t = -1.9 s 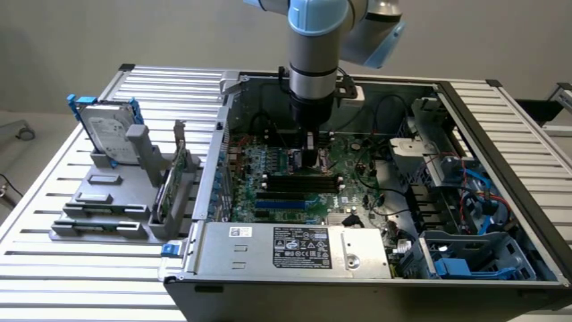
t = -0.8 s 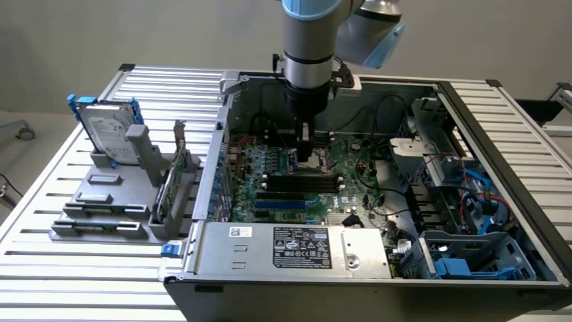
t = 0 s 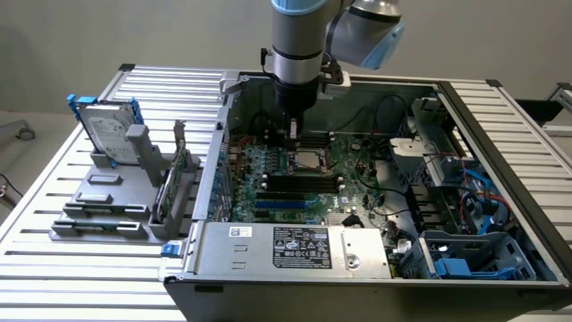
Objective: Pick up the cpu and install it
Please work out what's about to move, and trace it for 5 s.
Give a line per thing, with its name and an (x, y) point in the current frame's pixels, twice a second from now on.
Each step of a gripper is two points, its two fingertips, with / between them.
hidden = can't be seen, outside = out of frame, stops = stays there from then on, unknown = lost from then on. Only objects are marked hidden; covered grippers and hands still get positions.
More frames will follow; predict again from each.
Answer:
gripper: (290, 150)/(290, 143) (286, 145)/(286, 145) (286, 145)/(286, 145) (286, 145)/(286, 145) (286, 145)/(286, 144) (288, 140)/(288, 139) (298, 138)/(298, 137) (310, 137)/(310, 136) (323, 135)/(323, 135) (334, 136)/(334, 135) (343, 136)/(343, 136)

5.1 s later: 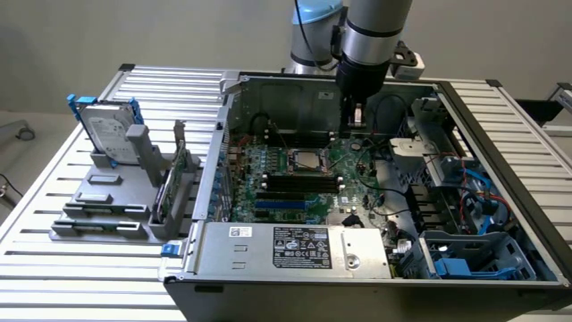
metal CPU socket lever with hooked end: (337, 163) (337, 163) (337, 163) (337, 163) (337, 163) (337, 162) (336, 161) (334, 158) (328, 154) (323, 152) (318, 154)
gripper: (345, 136)/(345, 136) (355, 136)/(355, 136) (361, 137)/(361, 137) (359, 140)/(359, 140) (358, 143)/(358, 143) (357, 145)/(357, 145) (355, 144)/(355, 144) (350, 143)/(350, 143) (343, 142)/(343, 141) (334, 141)/(334, 141) (325, 141)/(325, 141)

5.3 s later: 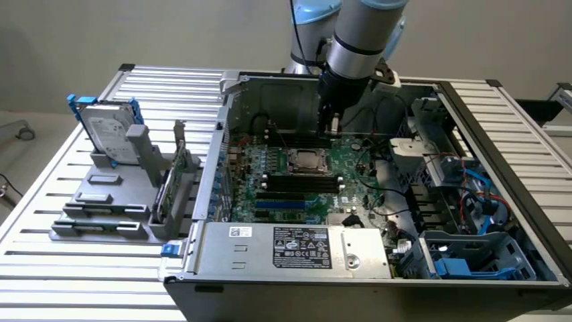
metal CPU socket lever with hooked end: (315, 155) (313, 156) (311, 158) (309, 159) (307, 161) (306, 163) (305, 165) (305, 166) stops
gripper: (320, 141)/(320, 141) (312, 141)/(312, 141) (304, 141)/(304, 141) (300, 142)/(300, 142) (299, 145)/(299, 145) (297, 148)/(297, 148) (293, 150)/(293, 150) (292, 153)/(292, 152) stops

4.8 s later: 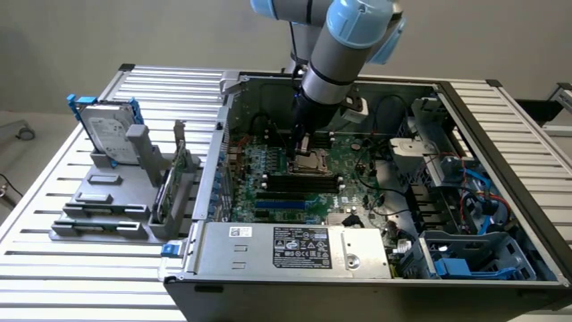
gripper: (291, 155)/(291, 155) (290, 157)/(290, 157) (290, 156)/(290, 156) (288, 154)/(288, 154) (284, 149)/(284, 149) (279, 145)/(279, 145) (273, 143)/(273, 143) stops

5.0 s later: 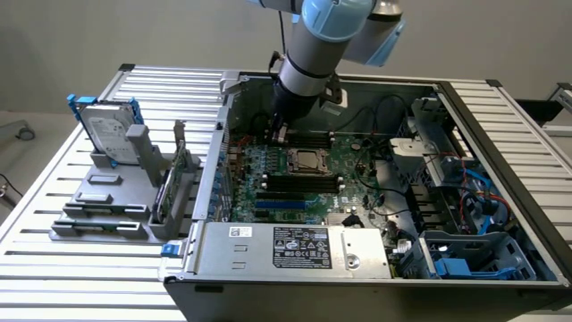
thin metal CPU socket lever: (282, 140) (285, 138) (293, 138) (298, 139) stops

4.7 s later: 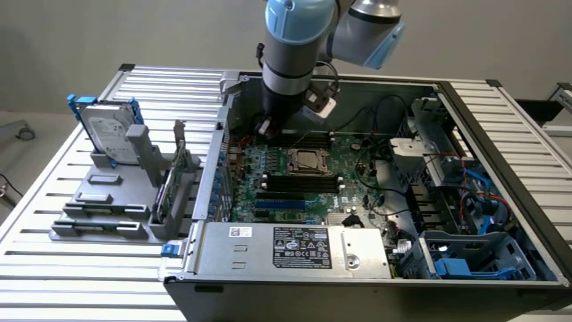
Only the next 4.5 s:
gripper: (276, 135)/(276, 135) (278, 135)/(278, 135) (280, 136)/(280, 135) (282, 136)/(282, 136) (285, 137)/(285, 137) (287, 137)/(287, 137) stops

